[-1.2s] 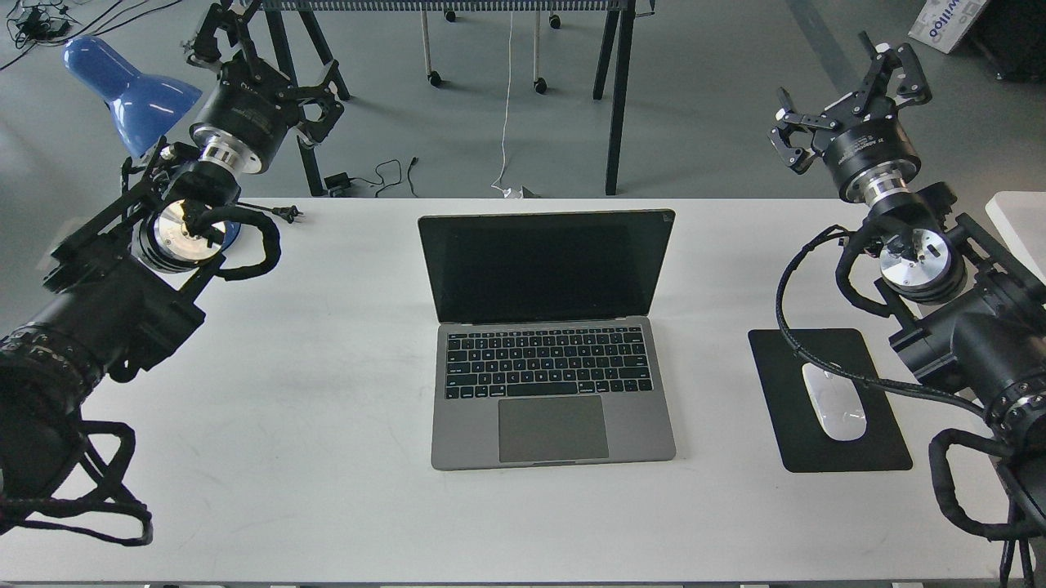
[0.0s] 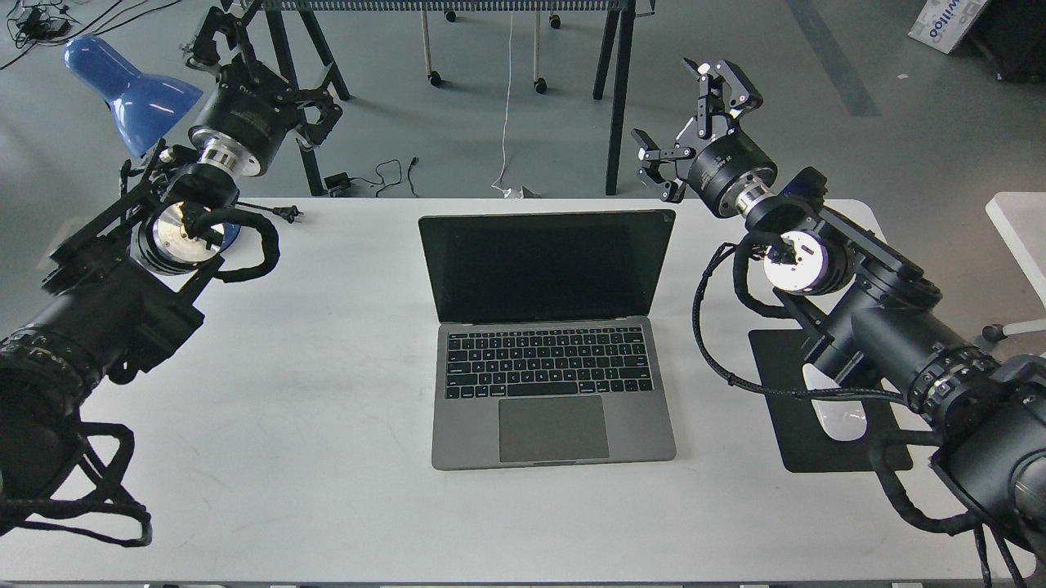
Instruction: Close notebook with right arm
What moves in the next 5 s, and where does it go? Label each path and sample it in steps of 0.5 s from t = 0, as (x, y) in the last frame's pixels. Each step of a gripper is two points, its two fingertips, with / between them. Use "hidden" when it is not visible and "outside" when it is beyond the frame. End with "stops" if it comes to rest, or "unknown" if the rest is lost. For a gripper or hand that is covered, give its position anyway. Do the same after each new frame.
gray laptop: (549, 338) (550, 354) (551, 376) (551, 389) stops
robot's right gripper: (680, 64)/(635, 128) (620, 100)/(586, 167) (637, 141)/(603, 207) (633, 190)/(604, 257) (624, 258)/(606, 323) (620, 321)/(611, 383) (624, 332)/(617, 393) (624, 332)/(617, 393) (686, 162)/(654, 228) outside/(788, 67) unknown

